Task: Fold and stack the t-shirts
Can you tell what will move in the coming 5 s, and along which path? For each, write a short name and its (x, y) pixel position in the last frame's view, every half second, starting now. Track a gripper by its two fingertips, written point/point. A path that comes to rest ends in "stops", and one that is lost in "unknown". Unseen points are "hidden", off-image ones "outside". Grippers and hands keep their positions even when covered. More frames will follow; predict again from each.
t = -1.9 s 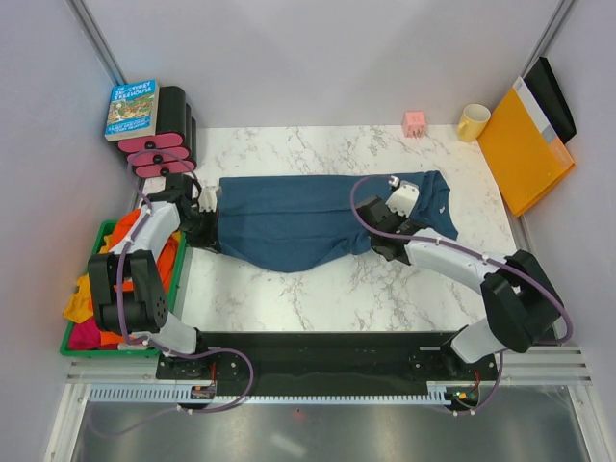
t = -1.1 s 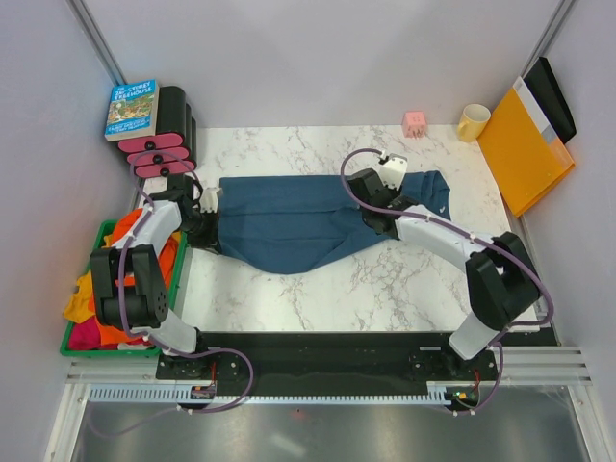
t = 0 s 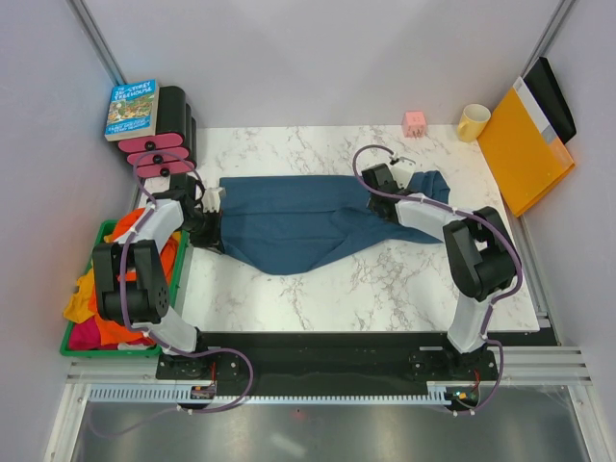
dark blue t-shirt: (321, 217) (321, 217) (322, 216) (324, 217) (330, 228) (333, 231) (332, 231) (331, 231) (331, 224) stops
robot's left gripper: (223, 251)/(223, 251) (224, 252)/(224, 252) (224, 252)/(224, 252) (217, 238)/(217, 238) (213, 250)/(213, 250) (206, 262)/(206, 262) (200, 279)/(200, 279) (203, 265)/(203, 265) (207, 240)/(207, 240) (210, 243)/(210, 243) (208, 233)/(208, 233)
robot's right gripper: (378, 203)/(389, 207) (379, 209)/(386, 212) (380, 212)/(380, 212) (405, 196)/(405, 196) (434, 235)/(434, 235) (449, 255)/(449, 255) (455, 271)/(455, 271) (429, 225)/(429, 225) (421, 189)/(421, 189) (406, 176)/(406, 176) (406, 173)/(406, 173)

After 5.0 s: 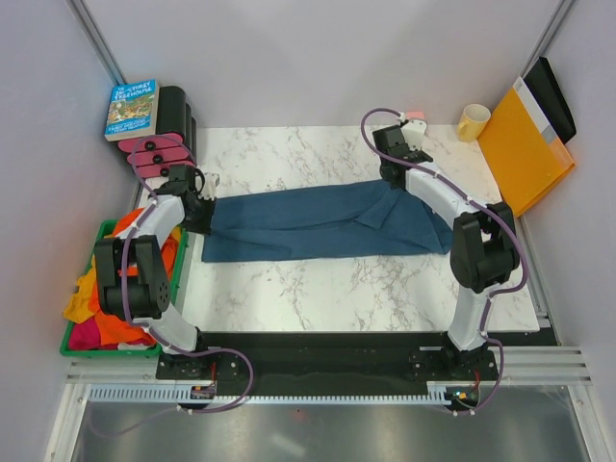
dark blue t-shirt: (329, 221) (328, 220) (327, 219) (326, 218) (326, 218) (326, 218) (326, 218) (326, 218) (326, 218) (323, 214) (315, 211)
robot's left gripper: (208, 233)/(208, 233) (208, 236)/(208, 236) (209, 234)/(209, 234) (207, 229)/(209, 229) (199, 209)/(221, 211) (239, 239)/(239, 239) (240, 241)/(240, 241) (240, 242)/(240, 242) (233, 211)/(240, 213) (230, 220)/(235, 221) (242, 239)/(244, 240)
robot's right gripper: (406, 173)/(406, 173) (412, 172)/(412, 172) (410, 177)/(410, 177) (408, 175)/(408, 175) (397, 171)/(397, 171) (371, 218)/(371, 218) (369, 217)/(369, 217) (368, 185)/(368, 185) (368, 194)/(373, 195) (373, 224)/(375, 225) (380, 195)/(382, 195)

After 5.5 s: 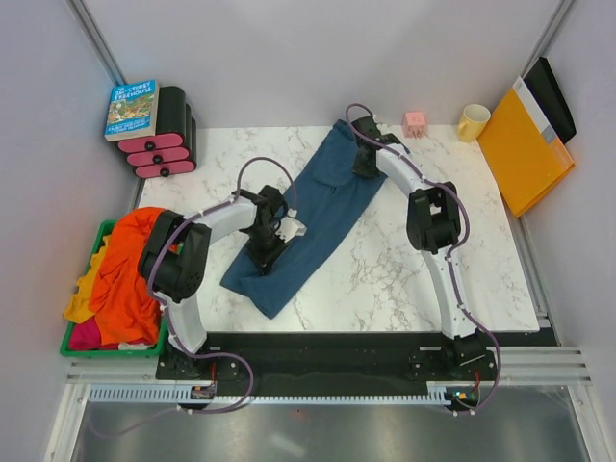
dark blue t-shirt: (309, 220) (310, 224) (310, 224) (312, 225) (332, 236) (337, 239) (337, 239) (335, 237) (331, 238) (330, 243) (330, 243)
robot's left gripper: (265, 274)/(266, 275) (265, 229)/(269, 232) (236, 230)/(240, 231) (233, 237)/(237, 238) (233, 237)/(237, 238) (238, 235)/(242, 236) (251, 222)/(255, 223) (249, 223)/(252, 224) (248, 227)/(251, 228) (251, 223)/(255, 224) (280, 250)/(284, 252)
robot's right gripper: (363, 175)/(368, 176) (347, 169)/(353, 171) (303, 272)/(304, 272) (305, 289)/(307, 289) (357, 301)/(361, 302) (357, 252)/(368, 255) (364, 156)/(371, 158) (351, 177)/(357, 177) (328, 172)/(337, 173) (335, 180)/(348, 182) (360, 264)/(368, 265)

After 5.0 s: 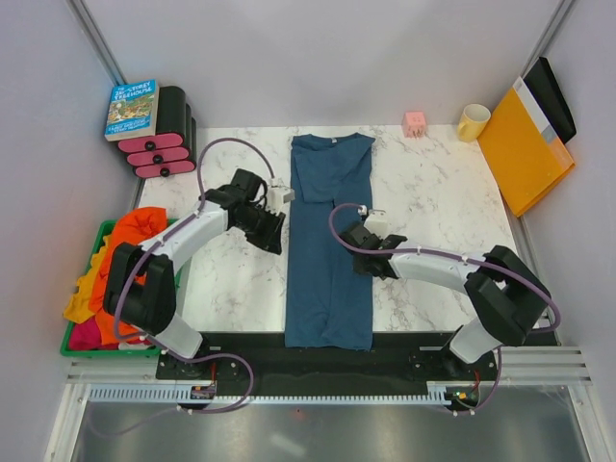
dark blue t-shirt: (330, 243) (330, 243) (333, 226) (323, 220) stops
robot's left gripper: (277, 250)/(281, 252) (301, 238)/(304, 240) (305, 231)/(307, 232) (290, 218)/(293, 219) (274, 217)/(280, 219) (217, 227)/(227, 229) (215, 235)/(234, 239) (215, 222)/(243, 228) (206, 218)/(236, 221) (205, 218)/(235, 220) (235, 191)/(267, 191)
robot's right gripper: (361, 265)/(369, 266) (350, 249)/(357, 250) (347, 226)/(354, 227) (341, 220)/(348, 221) (342, 226)/(354, 227) (388, 225)/(403, 225) (417, 204)/(442, 205) (411, 206)/(439, 208) (397, 225)/(427, 227) (377, 245)/(406, 243) (386, 246)/(420, 246)

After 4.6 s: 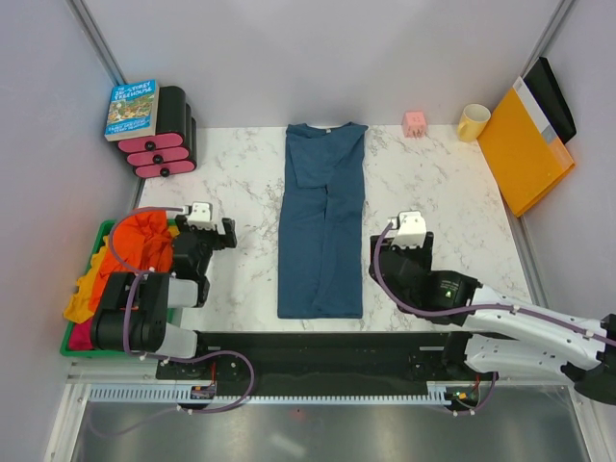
dark blue t-shirt: (322, 222) (322, 222) (322, 222) (322, 222) (322, 222) (322, 222) (322, 222) (323, 222) (324, 225) (329, 239) (329, 227)
robot's left gripper: (204, 218)/(234, 220) (251, 196)/(283, 195) (255, 283)/(279, 267) (263, 299)/(287, 288) (270, 309)/(287, 304) (282, 310)/(282, 310) (282, 310)/(282, 310) (282, 310)/(282, 310) (283, 312)/(283, 312) (287, 330)/(287, 330) (302, 302)/(302, 302)
robot's right gripper: (378, 248)/(409, 245) (384, 248)/(417, 248) (376, 255)/(401, 254) (361, 274)/(385, 272) (359, 277)/(382, 276) (357, 282)/(380, 280) (355, 304)/(375, 303) (351, 308)/(360, 308) (360, 315)/(360, 315) (369, 336)/(369, 336) (365, 297)/(365, 297)

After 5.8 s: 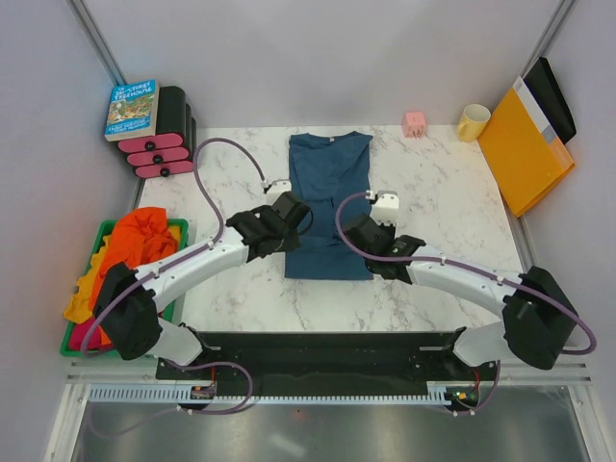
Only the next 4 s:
dark blue t-shirt: (329, 209) (329, 205) (330, 199) (330, 195) (330, 195) (331, 202) (329, 232) stops
robot's left gripper: (290, 240)/(290, 240) (296, 225)/(296, 225) (296, 216)/(296, 216) (284, 208)/(305, 206) (301, 231)/(304, 230) (307, 258)/(307, 258) (300, 293)/(302, 293) (296, 265)/(309, 264) (268, 296)/(286, 293)
robot's right gripper: (375, 238)/(375, 238) (368, 224)/(368, 224) (369, 221)/(369, 221) (355, 203)/(380, 205) (365, 226)/(365, 226) (362, 248)/(362, 248) (368, 277)/(374, 277) (357, 252)/(372, 252) (370, 269)/(385, 269)

